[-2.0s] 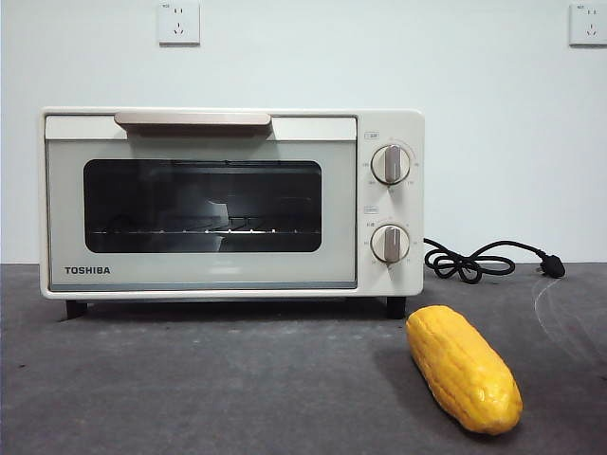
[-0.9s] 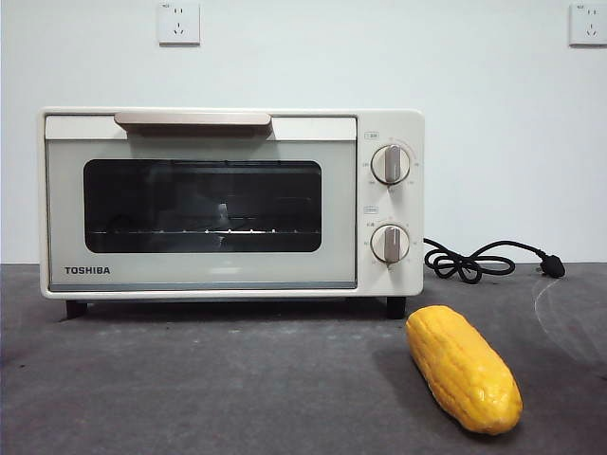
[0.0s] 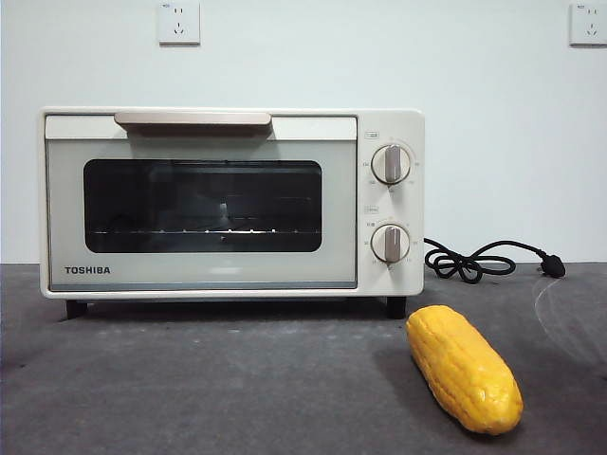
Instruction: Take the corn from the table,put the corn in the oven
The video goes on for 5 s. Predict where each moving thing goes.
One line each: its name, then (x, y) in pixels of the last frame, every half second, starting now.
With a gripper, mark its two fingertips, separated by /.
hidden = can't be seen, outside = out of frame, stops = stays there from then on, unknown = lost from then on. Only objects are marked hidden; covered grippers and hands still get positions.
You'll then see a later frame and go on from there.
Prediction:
yellow corn cob: (464, 370) (464, 370) (464, 370) (464, 370) (464, 370) (464, 370) (464, 370) (473, 368) (392, 137) hidden hidden
left gripper: outside outside (25, 51)/(27, 43) outside (145, 3)/(150, 0) (105, 41)/(115, 34) (93, 50)/(103, 44) (84, 56)/(95, 49) (145, 19)/(153, 13) (176, 72)/(182, 66) (188, 113)/(195, 109)
right gripper: outside outside outside outside (437, 106)/(451, 118) (396, 224)/(462, 242) (391, 336)/(505, 333) (433, 377)/(501, 350) (354, 151)/(420, 129) outside outside

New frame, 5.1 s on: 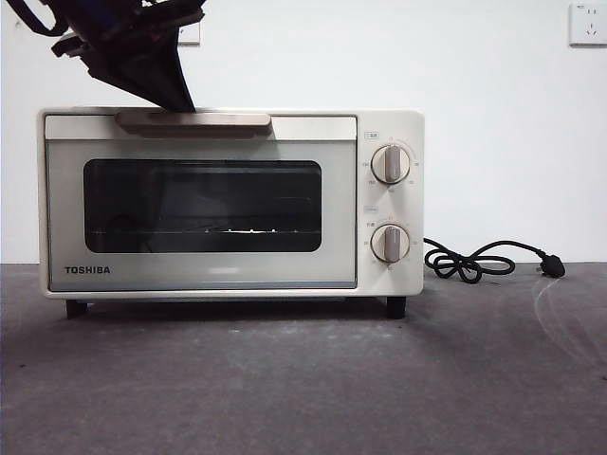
yellow corn cob: hidden hidden hidden hidden (143, 51) (167, 174) (166, 164) (196, 204) (202, 218) stops
oven door with glass window: (201, 202) (199, 201) (190, 242) (186, 302) (185, 313) stops
left gripper: (190, 118)/(196, 114) (184, 120)/(191, 116) (98, 237)/(110, 231) outside outside outside outside outside outside outside outside
right gripper: outside outside outside outside (117, 57)/(169, 57) (159, 196)/(182, 161) (164, 189)/(184, 151) (188, 227)/(204, 186) (189, 238)/(208, 183) (160, 217)/(185, 160) outside

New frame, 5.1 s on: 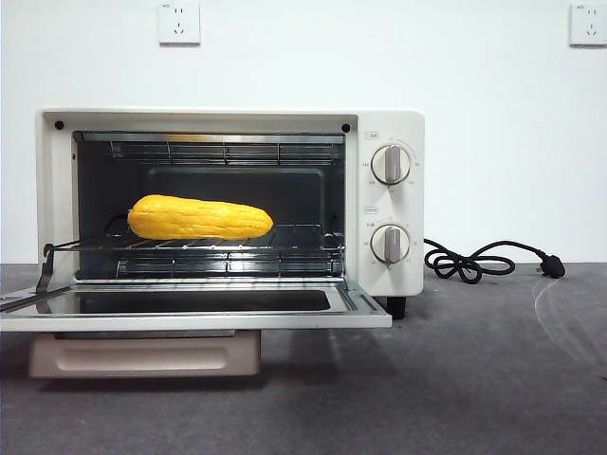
yellow corn cob: (199, 218) (199, 218) (199, 218) (199, 218) (199, 218) (201, 217) (213, 209) (220, 211) stops
oven door with glass window: (185, 313) (185, 313) (185, 313) (185, 313) (185, 313) (187, 296) (201, 206) stops
left gripper: outside (20, 54)/(33, 47) outside outside outside outside (24, 89)/(27, 84) (26, 7)/(30, 4) outside outside outside

